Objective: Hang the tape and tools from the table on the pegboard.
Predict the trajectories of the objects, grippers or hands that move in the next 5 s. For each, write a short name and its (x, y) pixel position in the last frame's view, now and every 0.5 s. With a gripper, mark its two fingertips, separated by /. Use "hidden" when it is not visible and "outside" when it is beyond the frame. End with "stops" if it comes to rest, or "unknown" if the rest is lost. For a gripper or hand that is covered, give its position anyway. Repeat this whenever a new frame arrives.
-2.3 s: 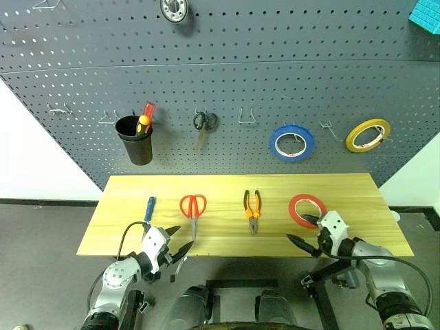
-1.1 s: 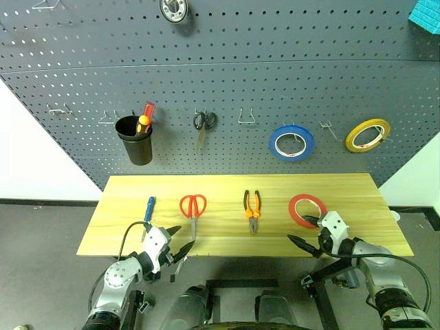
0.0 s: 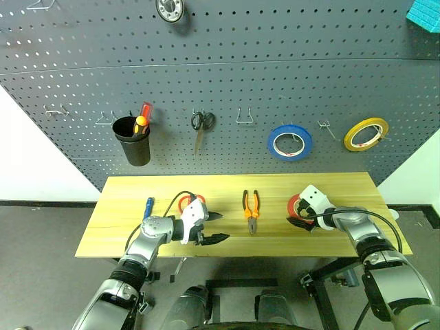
red tape roll: (307, 210) (304, 209) (302, 208) (316, 201) (329, 161) (324, 132) (309, 134) (300, 136) (296, 134) stops
orange and black pliers: (251, 211) (248, 211) (245, 210) (247, 210) (248, 210) (246, 209) (241, 209) (237, 208) (235, 208) stops
red-handled scissors: (192, 214) (189, 216) (186, 216) (188, 215) (189, 216) (187, 216) (183, 217) (180, 218) (178, 218) stops
blue screwdriver: (146, 218) (143, 220) (140, 221) (142, 221) (143, 221) (140, 222) (136, 224) (133, 225) (130, 227) stops
left gripper: (223, 216)/(230, 235) (223, 218)/(231, 238) (222, 219)/(230, 239) (219, 199)/(231, 217) (226, 176)/(242, 194) (228, 173)/(244, 190) (211, 185)/(225, 199) (195, 197)/(207, 209) (185, 201)/(197, 214) (175, 206)/(187, 219) (174, 206)/(187, 219)
right gripper: (286, 219)/(298, 204) (290, 220)/(295, 208) (293, 220)/(292, 212) (310, 214)/(311, 210) (323, 175)/(326, 172) (309, 158)/(314, 152) (273, 190)/(281, 175) (244, 209)/(256, 195) (234, 212)/(248, 203) (224, 214)/(241, 211) (229, 212)/(238, 209)

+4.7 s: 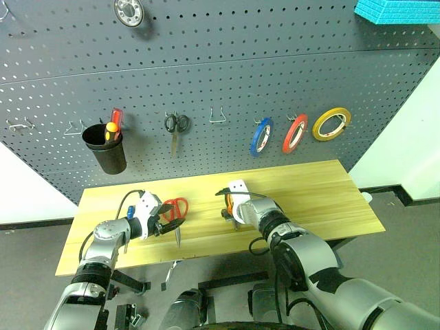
red tape roll: (295, 133) (293, 133) (297, 134) (307, 134) (309, 132) (315, 129) (319, 128) (320, 127) (325, 128) stops
orange and black pliers: (233, 208) (232, 203) (227, 185) (206, 149) (218, 83) (222, 72) (227, 78) (236, 93) (245, 97) stops
red-handled scissors: (176, 219) (175, 219) (177, 218) (182, 216) (182, 214) (184, 211) (185, 208) (185, 208) (188, 207) stops
blue screwdriver: (129, 228) (128, 228) (130, 227) (135, 222) (135, 221) (137, 217) (139, 215) (139, 214) (141, 211) stops
left gripper: (174, 206)/(186, 219) (173, 203)/(186, 216) (164, 188)/(179, 198) (147, 163)/(168, 171) (160, 152)/(184, 161) (160, 152)/(184, 161) (157, 158)/(181, 165) (154, 168)/(177, 171) (163, 190)/(186, 189) (175, 208)/(198, 207) (182, 214)/(199, 213)
right gripper: (225, 214)/(239, 212) (230, 209)/(237, 205) (227, 195)/(234, 186) (208, 163)/(219, 145) (214, 102)/(230, 86) (217, 89)/(233, 75) (222, 100)/(240, 82) (231, 129)/(252, 99) (244, 189)/(255, 151) (249, 231)/(251, 196) (252, 239)/(254, 207)

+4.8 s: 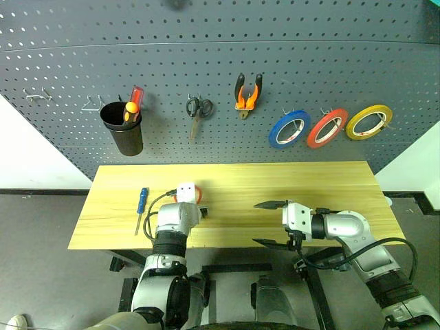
red tape roll: (327, 129) (326, 129) (325, 128) (325, 129) (325, 129) (322, 130) (319, 130) (314, 130) (310, 129) (310, 129) (314, 131)
orange and black pliers: (247, 96) (247, 97) (246, 97) (247, 97) (247, 98) (245, 99) (242, 100) (238, 101) (234, 102) (234, 102) (238, 102)
red-handled scissors: (188, 206) (186, 204) (187, 200) (182, 182) (175, 142) (181, 124) (187, 127) (189, 130) (191, 132) (182, 130) (184, 129)
blue screwdriver: (141, 209) (141, 209) (140, 209) (142, 209) (143, 210) (141, 211) (140, 213) (138, 214) (135, 216) (139, 210) (149, 193)
left gripper: (180, 214)/(202, 212) (184, 214)/(194, 214) (186, 210)/(191, 210) (180, 191)/(184, 192) (174, 152)/(178, 154) (179, 134)/(183, 136) (169, 153)/(177, 154) (148, 183)/(161, 183) (126, 212)/(145, 211) (135, 206)/(145, 207) (149, 190)/(155, 193)
right gripper: (252, 239)/(253, 206) (254, 240)/(255, 207) (253, 235)/(255, 203) (247, 214)/(252, 181) (243, 197)/(251, 163) (241, 194)/(250, 160) (242, 200)/(250, 166) (243, 210)/(251, 176) (245, 219)/(252, 186) (245, 208)/(254, 176) (243, 189)/(254, 155)

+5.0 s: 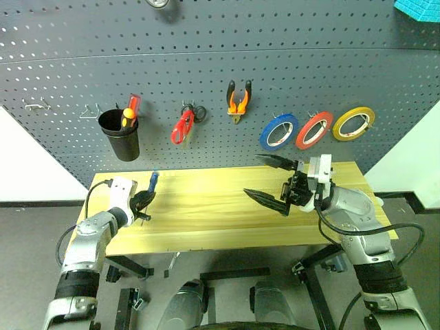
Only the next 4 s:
red tape roll: (314, 131) (312, 131) (309, 131) (307, 131) (306, 133) (314, 140) stops
orange and black pliers: (238, 102) (236, 102) (233, 103) (232, 104) (232, 107) (241, 113) stops
red-handled scissors: (184, 129) (183, 129) (182, 129) (184, 131) (183, 133) (192, 136) (195, 137) stops
blue screwdriver: (149, 193) (133, 158) (116, 122) (117, 122) (124, 122) (139, 126) stops
left gripper: (149, 190)/(155, 193) (129, 153)/(139, 155) (109, 115)/(122, 117) (89, 88)/(113, 91) (88, 111)/(110, 120) (157, 214)/(173, 225) (165, 219)/(180, 228) (167, 222)/(181, 231) (168, 224)/(183, 234)
right gripper: (243, 189)/(254, 155) (245, 182)/(256, 149) (246, 174)/(257, 143) (247, 169)/(258, 138) (254, 193)/(265, 163) (283, 229)/(298, 206) (291, 227)/(307, 208) stops

